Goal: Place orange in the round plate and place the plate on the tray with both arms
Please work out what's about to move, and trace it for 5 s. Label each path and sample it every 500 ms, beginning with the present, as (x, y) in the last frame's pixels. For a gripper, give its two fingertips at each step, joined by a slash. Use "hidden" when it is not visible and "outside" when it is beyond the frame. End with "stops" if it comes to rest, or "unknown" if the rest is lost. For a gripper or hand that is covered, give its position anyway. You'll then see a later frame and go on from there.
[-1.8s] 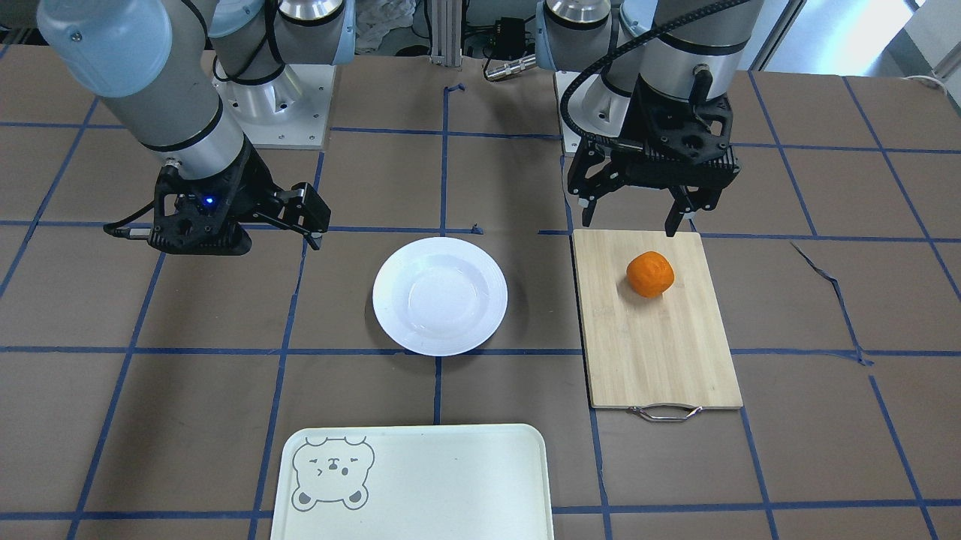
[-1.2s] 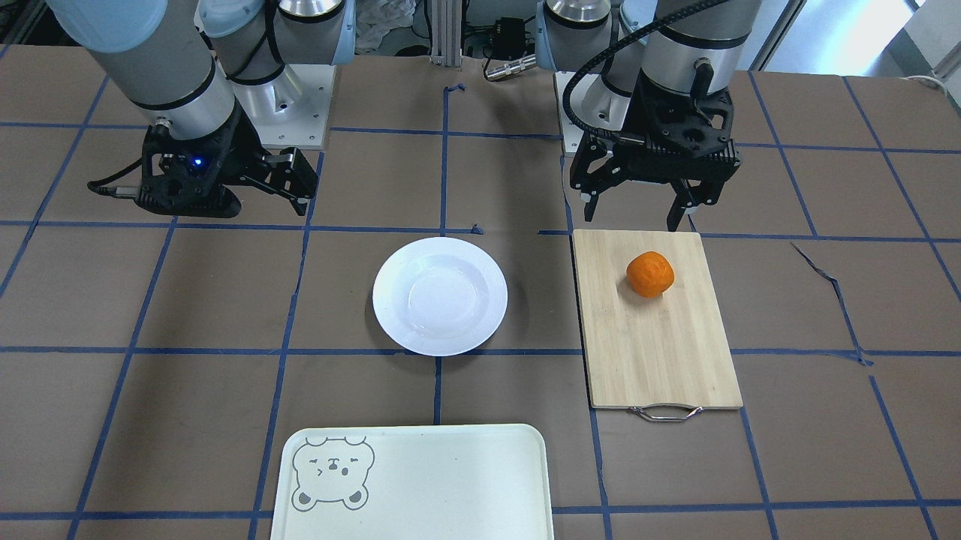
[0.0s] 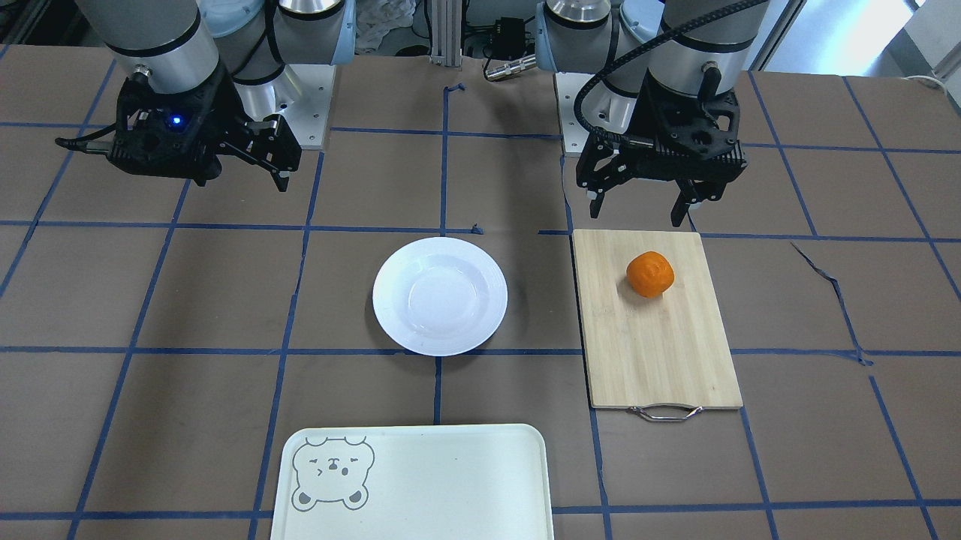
orange: (650, 274) (650, 276) (650, 277) (647, 278) (634, 283) (619, 287) (521, 289) (455, 292) (450, 296) stops
robot's left gripper: (674, 220)/(600, 214) (687, 221)/(617, 218) (695, 239)/(639, 243) (684, 263)/(634, 269) (673, 267)/(633, 271) (637, 278)/(598, 279) (530, 269)/(490, 275) (471, 285)/(433, 295) (477, 285)/(425, 299) (518, 244)/(457, 259) (548, 187)/(476, 187)
robot's right gripper: (285, 189)/(212, 184) (284, 189)/(212, 184) (284, 189)/(211, 184) (284, 189)/(211, 184) (283, 190)/(210, 185) (283, 190)/(210, 185) (284, 190)/(211, 185) (283, 190)/(210, 185) (282, 190)/(208, 185) (273, 199)/(201, 192) (280, 250)/(215, 246)

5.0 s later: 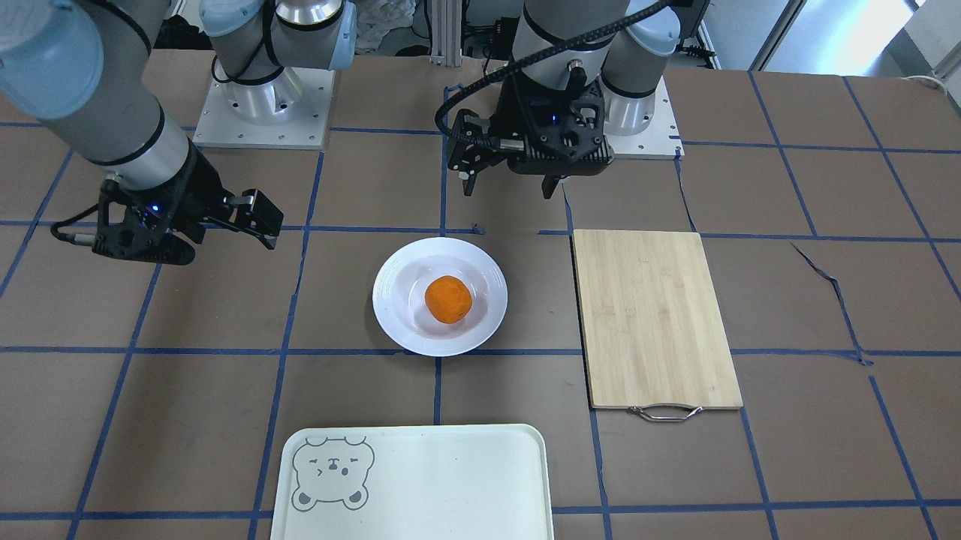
orange: (446, 300) (446, 300) (446, 300) (446, 300) (446, 300) (446, 300) (452, 298) (458, 302) (463, 329) (464, 389) (465, 449)
white round plate: (440, 295) (440, 295) (440, 295) (440, 295) (440, 295) (440, 295) (440, 295) (442, 300) (446, 328) (444, 386) (442, 445)
robot's left gripper: (547, 188)/(475, 187) (603, 184)/(530, 184) (682, 192)/(607, 192) (686, 193)/(612, 193) (688, 192)/(614, 192) stops
robot's right gripper: (279, 249)/(214, 245) (319, 298)/(264, 308) (362, 311)/(316, 326) (386, 309)/(345, 325) (404, 303)/(368, 320) (405, 303)/(378, 316) (408, 302)/(396, 308) (402, 310)/(399, 311) (408, 325)/(405, 326) (398, 392)/(396, 393) (395, 465)/(393, 465)

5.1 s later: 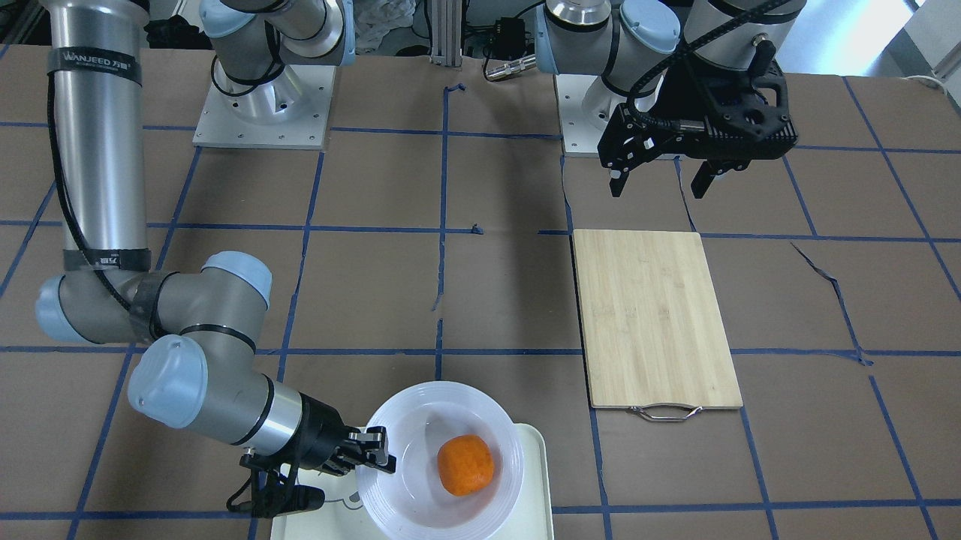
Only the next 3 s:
orange: (466, 465) (460, 480) (455, 495) (452, 503) stops
white round plate: (441, 461) (436, 471) (431, 481) stops
robot's right gripper: (395, 475)/(392, 475) (384, 494)/(381, 495) (381, 497)/(373, 497) (376, 499)/(335, 501) (310, 419)/(245, 417) (272, 283)/(200, 277) (268, 227)/(195, 220)

